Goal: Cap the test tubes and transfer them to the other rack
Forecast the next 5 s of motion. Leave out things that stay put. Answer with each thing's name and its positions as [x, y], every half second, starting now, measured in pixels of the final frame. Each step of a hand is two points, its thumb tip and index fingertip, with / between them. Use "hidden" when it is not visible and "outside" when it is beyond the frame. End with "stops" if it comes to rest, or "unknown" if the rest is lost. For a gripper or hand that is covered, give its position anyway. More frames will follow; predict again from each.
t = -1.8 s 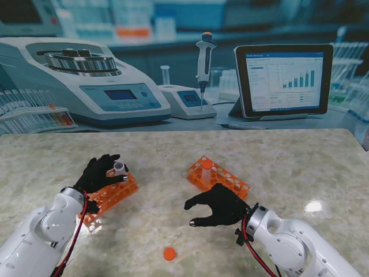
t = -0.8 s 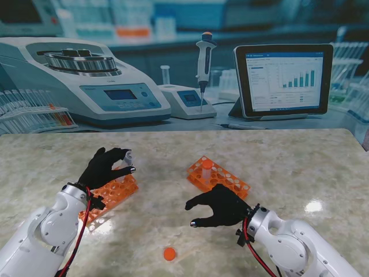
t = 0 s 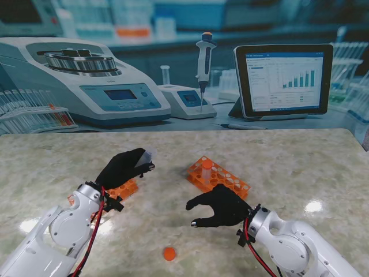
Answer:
clear test tube: [141, 162] [146, 162] [148, 163] [149, 163] [150, 166] [150, 170] [148, 175] [147, 179] [147, 180] [149, 179] [150, 179]
left robot hand: [153, 166]/[144, 151] [161, 167]/[153, 150] [164, 169]/[154, 150] [165, 170]/[154, 150] [166, 173]/[156, 153] [166, 177]/[156, 157] [165, 182]/[154, 162] [164, 187]/[153, 166] [164, 187]/[154, 167] [166, 187]/[156, 167] [167, 186]/[158, 166]
right robot hand: [193, 224]/[187, 208] [193, 224]/[187, 208] [193, 224]/[187, 208] [190, 228]/[184, 212] [183, 237]/[178, 219] [178, 249]/[170, 229] [172, 263]/[161, 244] [167, 275]/[153, 257] [168, 276]/[153, 260] [171, 272]/[158, 259] [176, 261]/[164, 254]

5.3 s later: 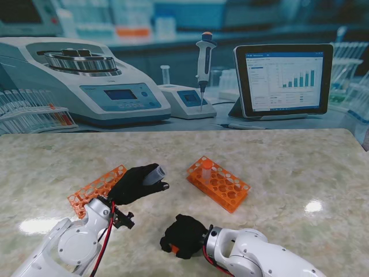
orange tube cap: [175, 248] [178, 236] [180, 233] [181, 233] [182, 233] [183, 233] [182, 231] [181, 230] stops
right robot hand: [179, 255]/[167, 250] [181, 244]/[171, 239] [182, 241]/[171, 236] [182, 241]/[172, 235] [183, 241]/[173, 234] [186, 241]/[174, 230] [186, 238]/[174, 229] [184, 237]/[173, 230] [182, 237]/[172, 231] stops

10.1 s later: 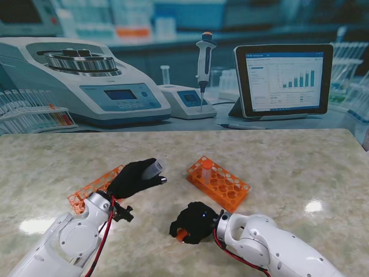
orange tube cap: [182, 234] [182, 235] [182, 234] [182, 233] [180, 233] [180, 233] [179, 233] [180, 233] [180, 231] [180, 228] [182, 224]
right robot hand: [184, 241]/[174, 235] [184, 243]/[172, 231] [184, 241]/[173, 231] [185, 239]/[174, 233] [183, 239]/[173, 234] [183, 239]/[173, 236] [182, 239]/[173, 237] [183, 239]/[173, 237] [184, 237]/[173, 234] [184, 233]/[173, 230] [185, 228]/[175, 226]

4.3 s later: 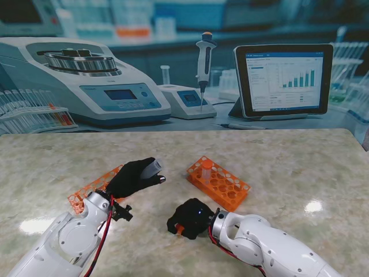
clear test tube: [148, 173] [147, 173] [147, 173] [147, 173] [147, 173] [149, 173] [150, 174] [152, 175] [155, 176] [157, 177] [159, 178]
orange tube cap: [180, 229] [181, 225] [183, 221] [184, 217] [186, 213] [187, 207] [190, 200] [193, 192] [197, 184] [198, 178] [193, 174]
left robot hand: [164, 179]/[155, 159] [164, 179]/[154, 159] [164, 179]/[154, 159] [164, 179]/[154, 159] [164, 179]/[155, 160] [165, 180]/[156, 160] [167, 181]/[158, 161] [168, 181]/[160, 162] [171, 182]/[163, 163] [174, 184]/[165, 163] [176, 185]/[167, 164]
right robot hand: [184, 234]/[173, 232] [185, 230]/[174, 228] [186, 226]/[176, 224] [188, 222]/[177, 220] [189, 218]/[179, 217] [190, 213]/[181, 211] [192, 206]/[183, 204] [194, 198]/[186, 195] [196, 189]/[188, 186] [197, 183]/[189, 180] [192, 179]/[184, 175]

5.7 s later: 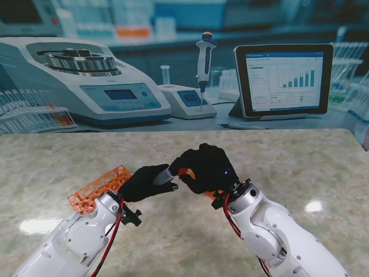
orange tube cap: [182, 171] [180, 171] [180, 171] [177, 176] [175, 180] [175, 179] stops
right robot hand: [182, 177]/[174, 173] [179, 177]/[172, 173] [179, 177]/[172, 173] [177, 182]/[169, 177] [174, 186]/[167, 181] [174, 184]/[167, 180] stops

